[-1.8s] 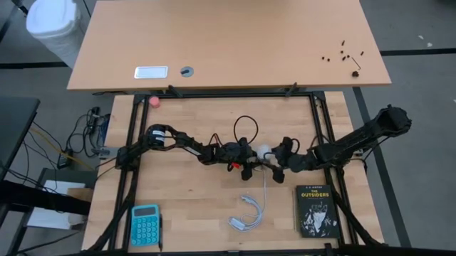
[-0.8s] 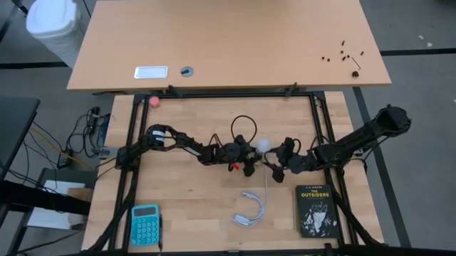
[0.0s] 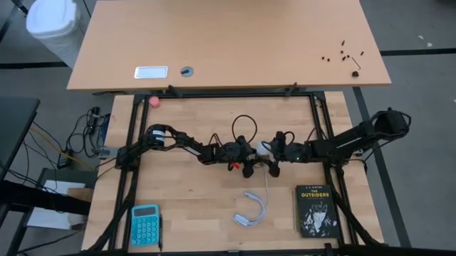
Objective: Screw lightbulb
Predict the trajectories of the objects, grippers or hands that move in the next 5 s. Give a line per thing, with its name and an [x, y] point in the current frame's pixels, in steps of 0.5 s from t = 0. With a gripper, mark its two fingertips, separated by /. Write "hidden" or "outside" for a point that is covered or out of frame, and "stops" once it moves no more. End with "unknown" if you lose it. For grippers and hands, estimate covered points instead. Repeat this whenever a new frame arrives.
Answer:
white lightbulb: [263, 150] [263, 159] [262, 166] [260, 169] [260, 170] [259, 169] [262, 166] [261, 164] [263, 158] [263, 151] [260, 146]
round lamp socket base with white cord: [261, 161] [260, 170] [258, 177] [257, 180] [256, 181] [256, 181] [257, 178] [258, 175] [259, 168] [259, 162] [259, 158]
robot's left gripper: [259, 153]/[261, 161] [260, 162]/[261, 171] [259, 174]/[256, 181] [259, 175]/[256, 182] [259, 176]/[255, 184] [259, 174]/[256, 182] [259, 171]/[257, 179] [260, 167]/[258, 176] [260, 162]/[260, 170] [258, 152]/[261, 160] [256, 147]/[260, 154]
robot's right gripper: [258, 159]/[261, 146] [263, 167]/[262, 154] [266, 173]/[261, 160] [265, 173]/[260, 160] [259, 178]/[254, 165] [256, 177]/[251, 164] [255, 175]/[251, 163] [254, 172]/[252, 165] [255, 165]/[254, 158] [255, 156]/[256, 149] [251, 152]/[253, 146]

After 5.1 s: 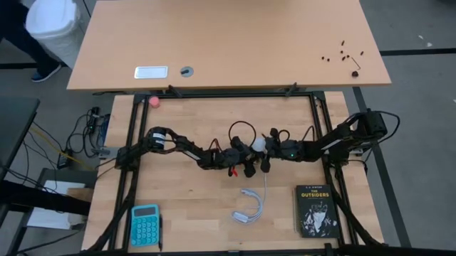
round lamp socket base with white cord: [259, 157] [259, 157] [259, 157] [259, 158] [259, 159] [259, 161] [259, 163] stops
robot's left gripper: [255, 147]/[260, 154] [256, 148]/[260, 155] [256, 149]/[260, 156] [256, 149]/[260, 157] [257, 150]/[260, 158] [260, 155]/[261, 163] [260, 156]/[261, 164] [260, 161]/[260, 169] stops
robot's right gripper: [250, 152]/[252, 145] [250, 156]/[253, 145] [255, 154]/[258, 142] [254, 153]/[258, 141] [257, 156]/[261, 144] [263, 154]/[266, 141] [265, 161]/[268, 148] [265, 161]/[268, 150] [260, 164]/[262, 152] stops

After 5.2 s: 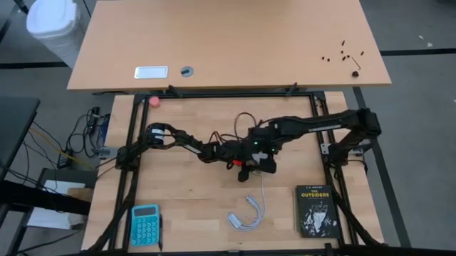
white lightbulb: [259, 153] [256, 152] [252, 151] [248, 150] [243, 150] [238, 150] [234, 146] [236, 147] [238, 149] stops
round lamp socket base with white cord: [259, 166] [255, 166] [252, 165] [249, 165] [245, 165] stops
robot's left gripper: [259, 162]/[259, 170] [257, 164]/[257, 172] [252, 161]/[252, 169] [247, 160]/[247, 168] [242, 159]/[242, 167] stops
robot's right gripper: [263, 165]/[265, 151] [264, 168]/[267, 155] [257, 169]/[261, 156] [250, 163]/[254, 151] [246, 159]/[251, 147] [238, 160]/[242, 148] [233, 158]/[237, 146] [233, 158]/[236, 149] stops

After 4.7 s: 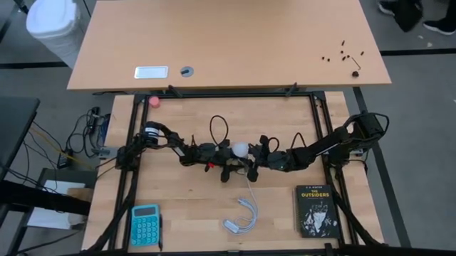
white lightbulb: [240, 151] [239, 152] [240, 153] [240, 156] [241, 156] [241, 156] [238, 154] [238, 149] [236, 149] [243, 139] [250, 129]
robot's right gripper: [238, 156]/[240, 150] [235, 158]/[238, 152] [237, 160]/[240, 153] [236, 163]/[240, 154] [238, 164]/[242, 154] [238, 163]/[242, 152] [242, 164]/[247, 152] [244, 165]/[248, 153] [245, 166]/[250, 154] [246, 167]/[251, 154] [252, 145]/[258, 133]

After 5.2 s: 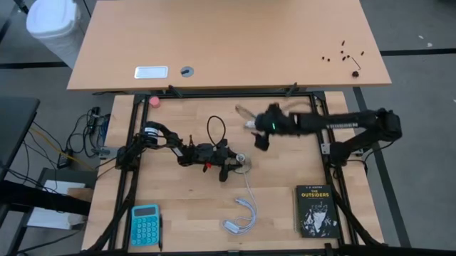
white lightbulb: [253, 124] [251, 114] [241, 107] [235, 109] [228, 111] [226, 111] [228, 107] [233, 108] [239, 111] [237, 109] [235, 106]
robot's left gripper: [241, 157]/[241, 166] [241, 157]/[241, 165] [239, 154]/[240, 162] [239, 155]/[240, 163] [240, 167]/[238, 176] [239, 164]/[240, 173] stops
robot's right gripper: [252, 132]/[257, 119] [249, 116]/[257, 107] [238, 112]/[246, 105] [233, 116]/[242, 108] [227, 124]/[234, 115] [225, 123]/[232, 114] [225, 115]/[233, 108] [229, 111]/[241, 105] [237, 120]/[250, 115] [232, 117]/[245, 113] [231, 113]/[241, 106]

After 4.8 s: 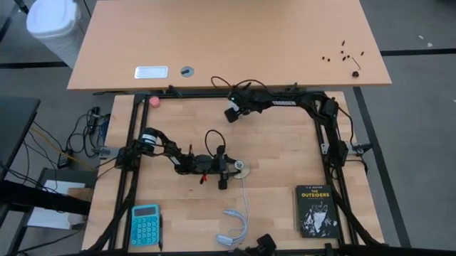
white lightbulb: [235, 107] [234, 105] [230, 105] [226, 105] [224, 107] [225, 109] [225, 107] [226, 107] [229, 109] [240, 115] [254, 127]
robot's right gripper: [233, 114]/[245, 108] [231, 111]/[242, 103] [227, 116]/[237, 108] [227, 117]/[233, 110] [232, 115]/[232, 115] [230, 121]/[235, 115] [224, 117]/[232, 107] [226, 116]/[230, 111] [233, 117]/[235, 114] [247, 122]/[249, 118] [254, 144]/[257, 139]

